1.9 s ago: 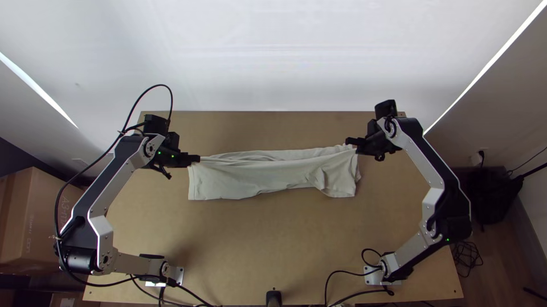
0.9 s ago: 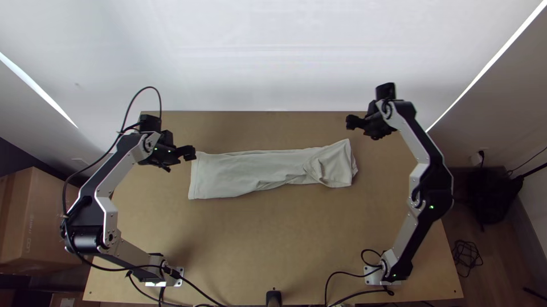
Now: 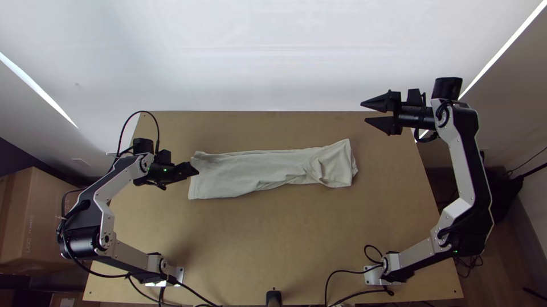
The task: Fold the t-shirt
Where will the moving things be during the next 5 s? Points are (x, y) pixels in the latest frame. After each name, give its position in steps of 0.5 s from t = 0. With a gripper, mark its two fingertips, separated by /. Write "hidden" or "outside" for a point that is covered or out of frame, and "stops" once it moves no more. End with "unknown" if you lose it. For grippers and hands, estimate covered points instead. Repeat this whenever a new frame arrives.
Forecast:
pale gray t-shirt: (273, 170) (273, 170) (268, 169) (229, 174) (228, 171) (246, 167) (255, 166) (262, 166) (269, 165) stops
robot's left gripper: (186, 180)/(201, 174) (199, 178)/(215, 174) (189, 177)/(206, 171) (146, 189)/(161, 179) (163, 159)/(181, 154) (215, 144)/(234, 141) (251, 146)/(271, 146) (269, 148)/(290, 149) (281, 147)/(302, 150) (207, 101)/(228, 96) (135, 91)/(158, 78)
robot's right gripper: (358, 101)/(364, 119) (366, 87)/(370, 107) (369, 83)/(372, 103) (369, 90)/(373, 109) (366, 98)/(370, 116) (368, 103)/(372, 121) (371, 110)/(375, 127) (370, 120)/(374, 137) (355, 138)/(364, 152) (305, 154)/(317, 162) (297, 148)/(309, 155)

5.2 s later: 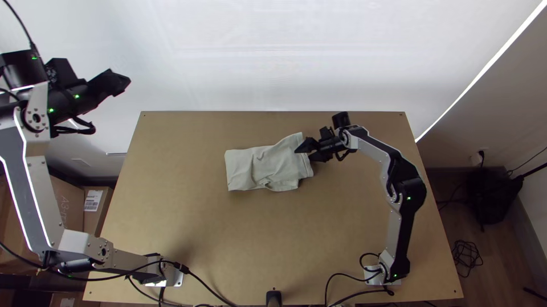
pale gray t-shirt: (269, 165) (268, 167) (326, 141) (376, 140) stops
robot's left gripper: (114, 94)/(138, 80) (96, 99)/(121, 84) (95, 98)/(120, 84) (90, 95)/(116, 80) (91, 94)/(116, 79) (56, 92)/(81, 73) (33, 103)/(59, 84) (41, 146)/(75, 132) (105, 187)/(133, 179) (122, 198)/(148, 190) (121, 198)/(147, 190)
robot's right gripper: (292, 151)/(304, 159) (276, 161)/(289, 165) (334, 135)/(344, 147) (386, 136)/(394, 151) (427, 100)/(443, 115) (388, 122)/(403, 135) (427, 90)/(451, 102) (474, 121)/(510, 134) (434, 178)/(465, 188) (400, 184)/(422, 194) (398, 186)/(419, 196)

